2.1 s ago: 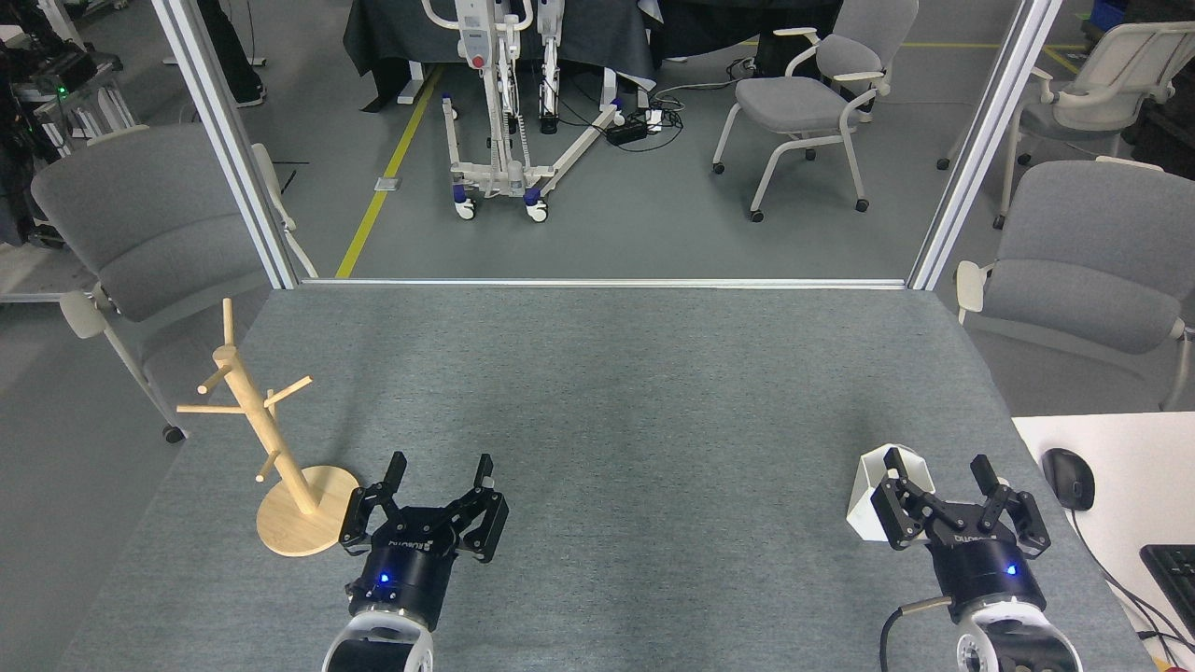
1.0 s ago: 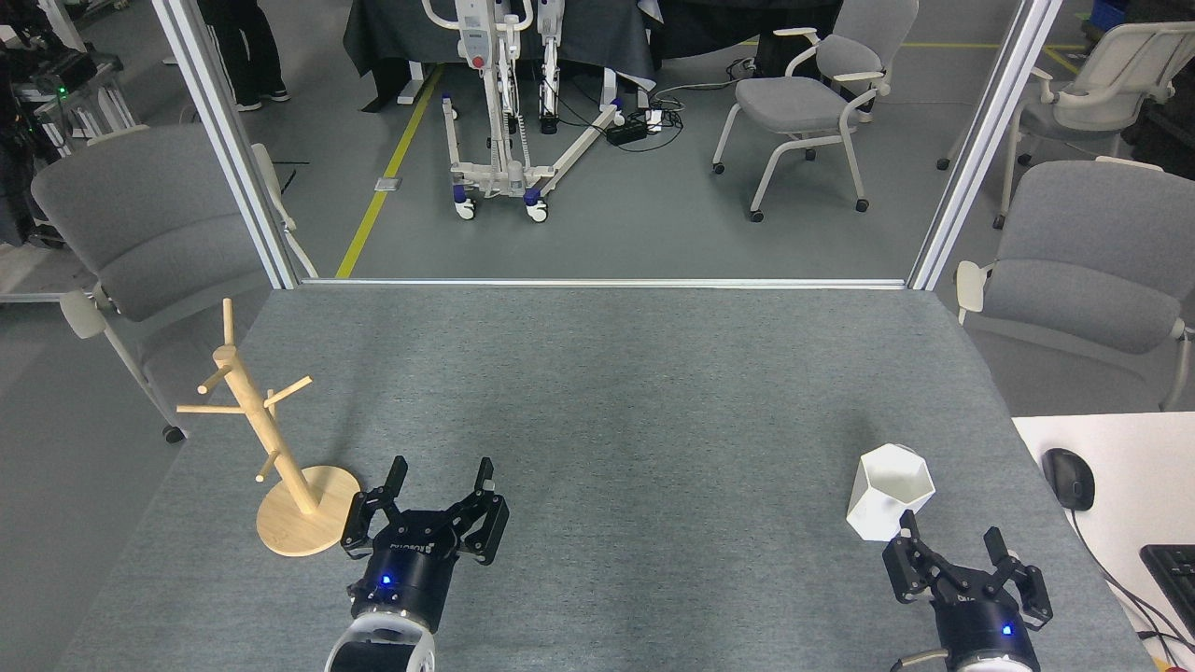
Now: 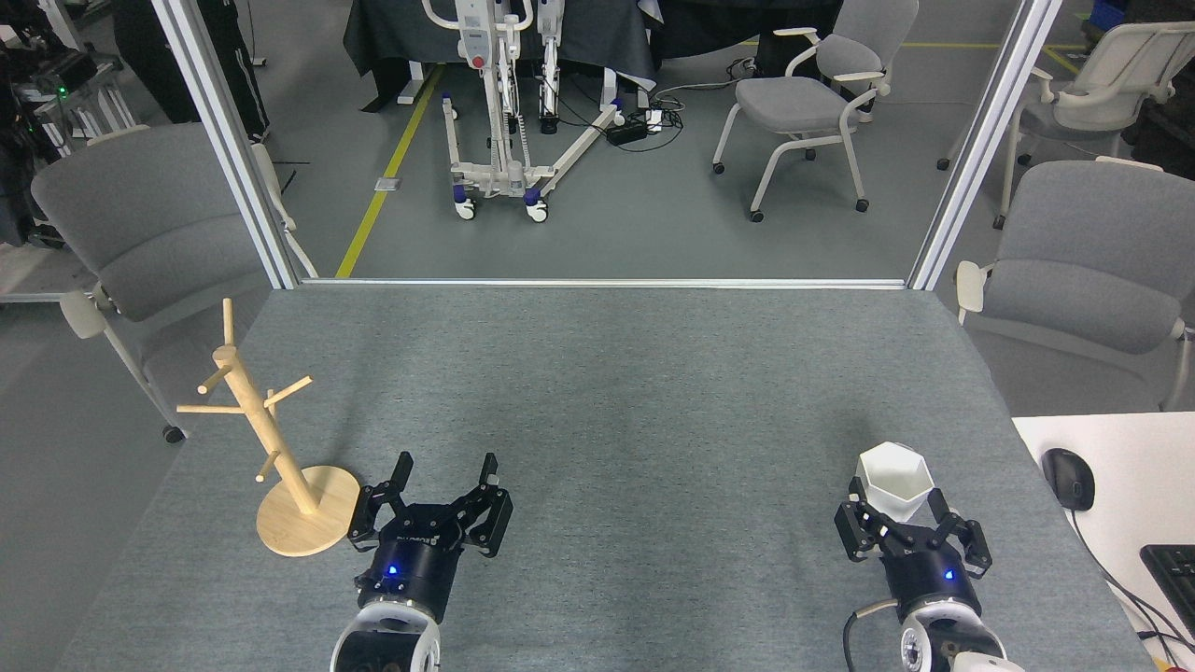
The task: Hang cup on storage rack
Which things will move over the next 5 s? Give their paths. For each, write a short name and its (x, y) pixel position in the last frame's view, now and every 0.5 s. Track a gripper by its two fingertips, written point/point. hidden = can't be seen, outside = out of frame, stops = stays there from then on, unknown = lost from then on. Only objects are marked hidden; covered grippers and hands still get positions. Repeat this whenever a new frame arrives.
white hexagonal cup: (889, 491) (890, 489) (894, 489) (893, 489) (891, 489) (891, 489) (891, 484) (891, 476) (899, 393) (878, 308) (775, 321)
robot's left gripper: (400, 450)/(478, 448) (398, 453)/(476, 452) (399, 451)/(476, 449) (390, 452)/(468, 449) (384, 454)/(462, 450) (386, 457)/(463, 453) (389, 454)/(465, 450) (388, 454)/(465, 451) (386, 448)/(463, 445) (499, 423)/(578, 456) (634, 428)/(700, 487)
robot's right gripper: (928, 494)/(856, 486) (932, 490)/(860, 482) (944, 493)/(871, 487) (935, 486)/(863, 482) (927, 477)/(856, 474) (923, 469)/(853, 465) (905, 464)/(865, 462) (899, 461)/(871, 460) (930, 365)/(900, 365) (895, 272)/(862, 275) (787, 286)/(756, 287)

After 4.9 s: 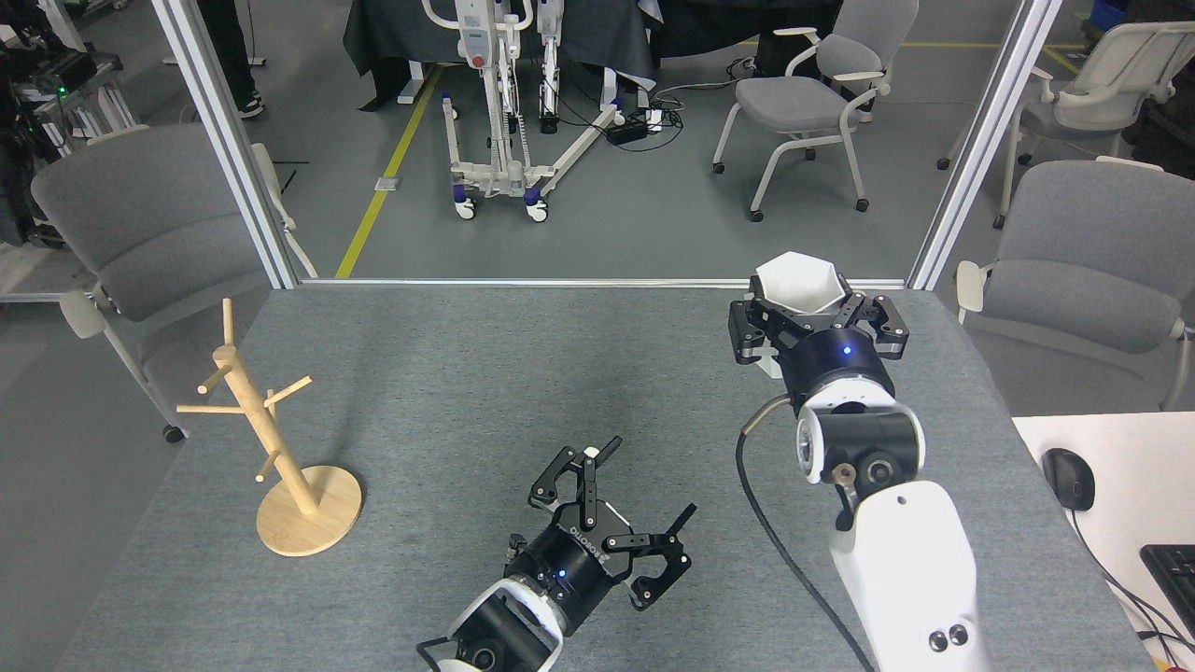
white hexagonal cup: (795, 312) (712, 351) (698, 365) (687, 373) (672, 384) (663, 396) (651, 402) (638, 430) (588, 486) (403, 554) (141, 536)
robot's left gripper: (615, 433)/(684, 491) (627, 387)/(693, 438) (636, 378)/(699, 433) (657, 379)/(714, 434) (678, 387)/(712, 416) (689, 413)/(689, 413) (678, 416)/(678, 416) (662, 439)/(662, 439) (626, 496)/(626, 496) (441, 551)/(441, 551) (166, 519)/(166, 519)
robot's right gripper: (810, 281)/(780, 282) (729, 325)/(698, 326) (712, 340)/(682, 341) (702, 350)/(673, 351) (681, 372)/(652, 374) (702, 391)/(617, 394) (682, 395)/(595, 398) (670, 375)/(578, 378) (814, 289)/(719, 272) (963, 389)/(880, 387) (967, 474)/(885, 475)

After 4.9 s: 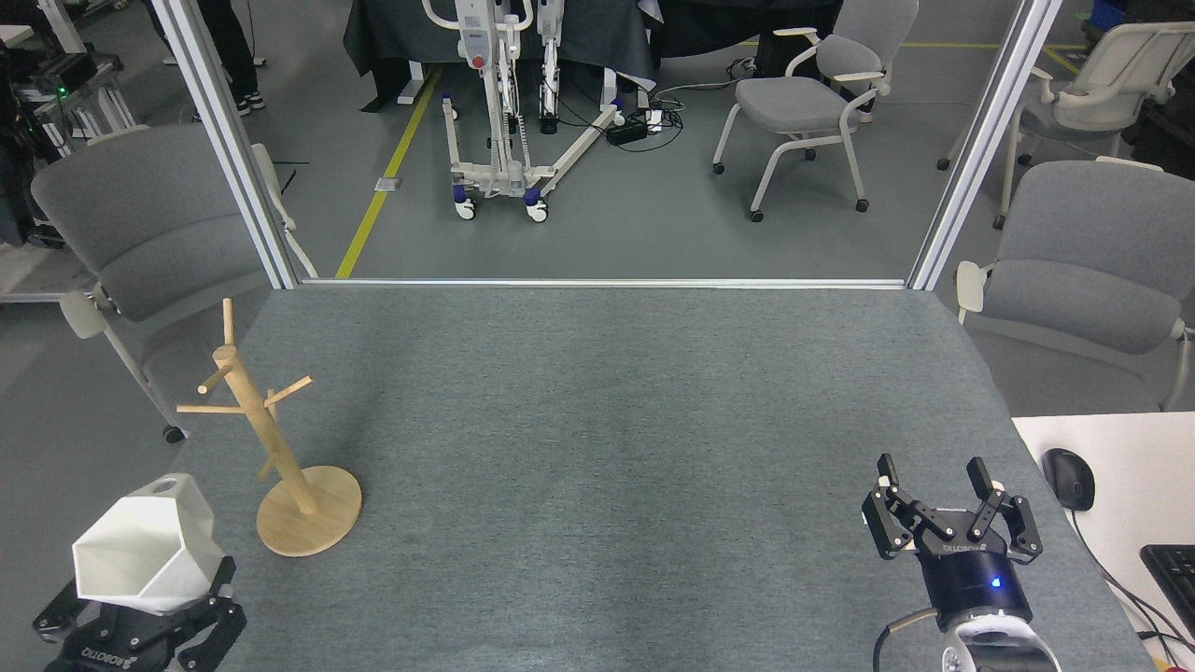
white hexagonal cup: (149, 547) (98, 478) (125, 449) (153, 434) (163, 435) (151, 439) (156, 439) (187, 435) (202, 446) (222, 456) (220, 457)
robot's left gripper: (197, 529)/(197, 529) (127, 469)/(127, 469) (137, 441)/(137, 441) (170, 429)/(170, 429) (182, 433)/(182, 433) (165, 433)/(165, 433) (174, 443)/(174, 443) (205, 431)/(205, 431) (169, 450)/(252, 461) (211, 476)/(290, 483) (249, 519)/(325, 517)
robot's right gripper: (966, 464)/(884, 464) (965, 484)/(882, 484) (958, 491)/(877, 489) (948, 493)/(868, 490) (945, 493)/(865, 490) stops

